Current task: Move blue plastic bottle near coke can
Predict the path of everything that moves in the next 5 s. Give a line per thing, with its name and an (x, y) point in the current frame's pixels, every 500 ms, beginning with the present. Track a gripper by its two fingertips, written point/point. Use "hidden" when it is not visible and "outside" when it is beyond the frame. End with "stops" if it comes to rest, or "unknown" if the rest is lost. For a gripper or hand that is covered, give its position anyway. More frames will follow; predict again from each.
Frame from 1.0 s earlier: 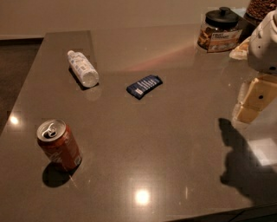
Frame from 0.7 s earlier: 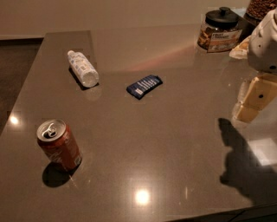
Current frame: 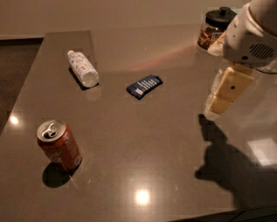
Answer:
robot gripper: (210, 117)/(209, 52) (169, 103)/(184, 47) (134, 90)/(162, 44) (106, 78)/(145, 42) (91, 74)/(136, 43) (77, 72)/(126, 44) (68, 74)/(116, 47) (58, 76)/(106, 51) (57, 78)/(103, 53) (60, 80)/(105, 56) (64, 82)/(108, 59)

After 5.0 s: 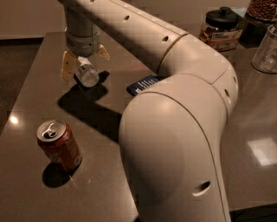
clear plastic bottle with blue-white label: (83, 69) (83, 69) (84, 71) (84, 73) (85, 76) (92, 85) (100, 95) (97, 107) (94, 119) (93, 127) (92, 136)
red coke can: (59, 145) (59, 145) (59, 145) (59, 145) (59, 145) (59, 145) (59, 145) (59, 145) (59, 145) (58, 149) (56, 152)
robot gripper: (64, 82)/(108, 59) (69, 84)/(107, 63) (74, 85)/(106, 66) (79, 85)/(104, 69) (85, 86)/(103, 71) (96, 96)/(111, 80) (107, 107)/(119, 90) (111, 121)/(121, 103) (114, 134)/(122, 115) (113, 144)/(122, 124) (113, 154)/(121, 134)

